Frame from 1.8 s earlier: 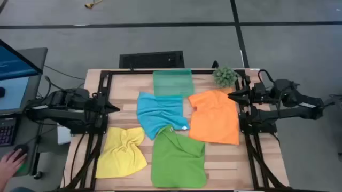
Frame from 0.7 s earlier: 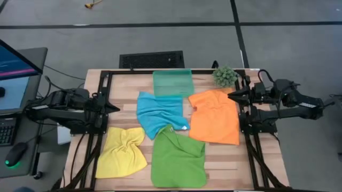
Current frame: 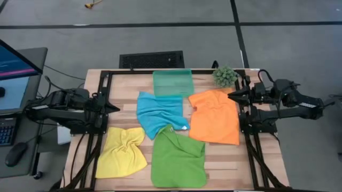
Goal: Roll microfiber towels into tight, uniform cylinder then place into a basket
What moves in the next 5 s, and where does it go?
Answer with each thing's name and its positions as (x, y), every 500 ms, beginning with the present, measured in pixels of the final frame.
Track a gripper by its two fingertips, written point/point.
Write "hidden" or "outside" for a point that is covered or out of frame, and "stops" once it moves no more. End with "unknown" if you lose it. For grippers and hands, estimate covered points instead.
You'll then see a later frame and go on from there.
robot's right gripper: (227, 98)/(227, 95) (227, 98)/(227, 95) (227, 98)/(227, 95) (227, 98)/(227, 95) (227, 98)/(227, 95) (227, 98)/(227, 95) (227, 97)/(227, 94) (226, 94)/(226, 91) (210, 111)/(210, 108) (203, 140)/(203, 138) (205, 160)/(205, 159)

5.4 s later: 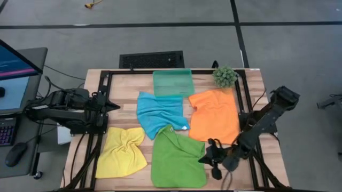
green microfiber towel: (178, 160) (177, 156) (177, 152) (177, 148) (178, 142) (178, 140) (178, 140) (178, 140) (178, 140) (178, 140) (176, 146)
robot's left gripper: (121, 107)/(121, 107) (121, 107)/(121, 107) (121, 107)/(121, 107) (121, 108)/(121, 108) (123, 108)/(123, 111) (129, 102)/(129, 107) (150, 123)/(148, 129) (159, 153)/(157, 158) (165, 157)/(163, 162) (164, 158)/(163, 163) (159, 166)/(157, 171)
robot's right gripper: (198, 162)/(198, 161) (188, 161)/(188, 160) (185, 151)/(185, 150) (181, 131)/(181, 131) (180, 127)/(180, 127) (186, 134)/(187, 134) (196, 146)/(196, 145) (194, 150)/(194, 149) (195, 151)/(195, 150) (194, 147)/(194, 146) (196, 151)/(197, 150)

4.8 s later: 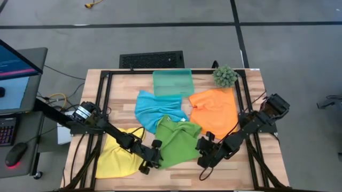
green microfiber towel: (177, 142) (175, 152) stops
robot's left gripper: (162, 161)/(160, 166) (155, 171)/(152, 176) (154, 154)/(152, 160) (156, 133)/(155, 138) (161, 119)/(161, 124) (161, 118)/(161, 123) (162, 119)/(162, 124) (163, 118)/(164, 122) (164, 120)/(164, 123) (163, 121)/(164, 121) (163, 128)/(163, 128)
robot's right gripper: (195, 149)/(196, 148) (197, 156)/(197, 155) (194, 153)/(194, 153) (196, 147)/(196, 146) (195, 137)/(195, 136) (189, 145)/(190, 141) (187, 150)/(188, 143) stops

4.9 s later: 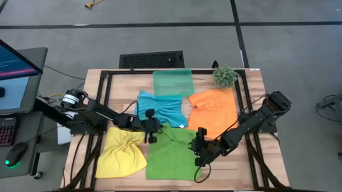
robot's left gripper: (163, 127)/(163, 127) (162, 128)/(162, 128) (161, 125)/(161, 125) (160, 125)/(160, 125) (158, 126)/(158, 126) (158, 126)/(158, 126) stops
robot's right gripper: (188, 148)/(189, 144) (195, 150)/(195, 147) (195, 149)/(196, 146) (192, 151)/(192, 148) (185, 147)/(186, 144) (182, 146)/(183, 143) (181, 145)/(182, 139) (183, 144)/(184, 139) (188, 142)/(189, 139) (189, 142)/(189, 141) (190, 138)/(190, 137)

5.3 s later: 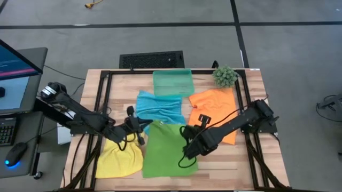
green microfiber towel: (170, 150) (165, 135) (163, 130) (162, 122) (160, 116) (161, 114) (161, 119) (162, 121) (161, 123) (159, 126) (153, 126)
robot's left gripper: (153, 120)/(153, 120) (147, 109)/(147, 109) (144, 102)/(144, 102) (149, 98)/(149, 98) (143, 86)/(143, 86) (142, 82)/(142, 82) (152, 92)/(152, 92) (157, 108)/(157, 108) (156, 97)/(156, 97) (159, 110)/(159, 110) (144, 117)/(144, 117)
robot's right gripper: (193, 128)/(194, 128) (192, 113)/(192, 113) (192, 109)/(192, 109) (189, 102)/(189, 102) (185, 102)/(185, 102) (185, 98)/(185, 98) (177, 101)/(177, 101) (178, 97)/(178, 97) (176, 94)/(176, 94) (175, 109)/(175, 109) (185, 126)/(185, 126)

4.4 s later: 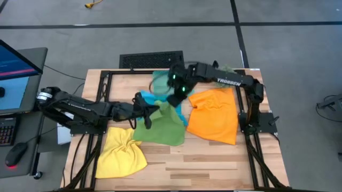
green microfiber towel: (161, 126) (155, 126) (149, 127) (147, 127) (148, 128) (146, 138) (145, 154) (145, 139) (159, 136) (167, 134) (168, 133)
robot's left gripper: (160, 106)/(160, 106) (149, 116)/(149, 116) (131, 106)/(131, 106) (120, 93)/(120, 93) (129, 98)/(129, 98) (119, 108)/(119, 108) (117, 124)/(117, 124) (132, 100)/(132, 100) (162, 103)/(162, 103) (171, 98)/(171, 98) (171, 95)/(171, 96)
robot's right gripper: (172, 105)/(172, 105) (184, 120)/(184, 120) (178, 137)/(179, 137) (167, 153)/(167, 153) (168, 151)/(168, 150) (172, 163)/(172, 163) (167, 178)/(167, 178) (185, 146)/(185, 146) (202, 147)/(202, 147) (206, 140)/(206, 139) (208, 132)/(210, 131)

